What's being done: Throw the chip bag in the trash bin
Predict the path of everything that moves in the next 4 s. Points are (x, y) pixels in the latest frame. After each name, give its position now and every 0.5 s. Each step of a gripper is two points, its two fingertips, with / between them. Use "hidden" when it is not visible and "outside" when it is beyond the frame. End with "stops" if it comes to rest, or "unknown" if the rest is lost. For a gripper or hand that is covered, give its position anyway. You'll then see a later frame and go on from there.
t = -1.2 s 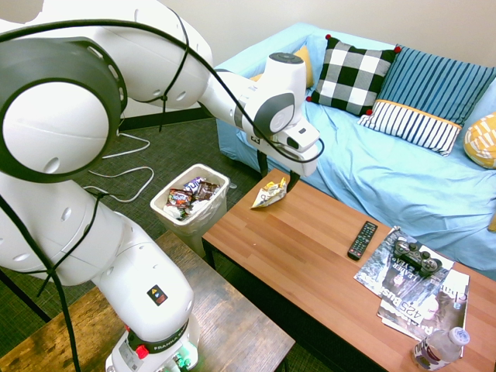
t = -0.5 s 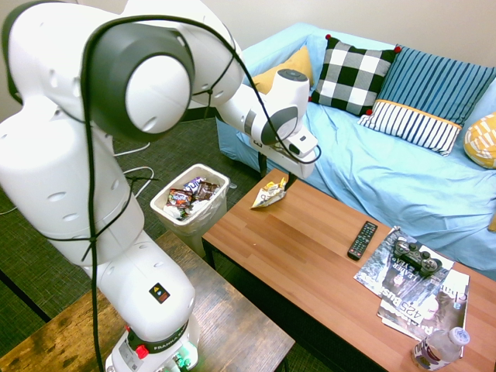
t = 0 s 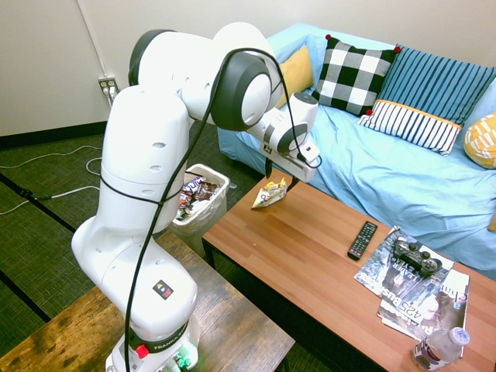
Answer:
yellow and white chip bag: (270, 194) (270, 194) (270, 194) (270, 194) (270, 193) (263, 183) (233, 171) (197, 172) (191, 177)
gripper: (287, 189)/(269, 177) (283, 192)/(266, 180) (281, 196)/(264, 185) (278, 199)/(264, 188) (275, 195)/(268, 190) (274, 187)/(272, 186) (240, 161)/(240, 161) (198, 166)/(198, 166) (193, 170)/(193, 170)

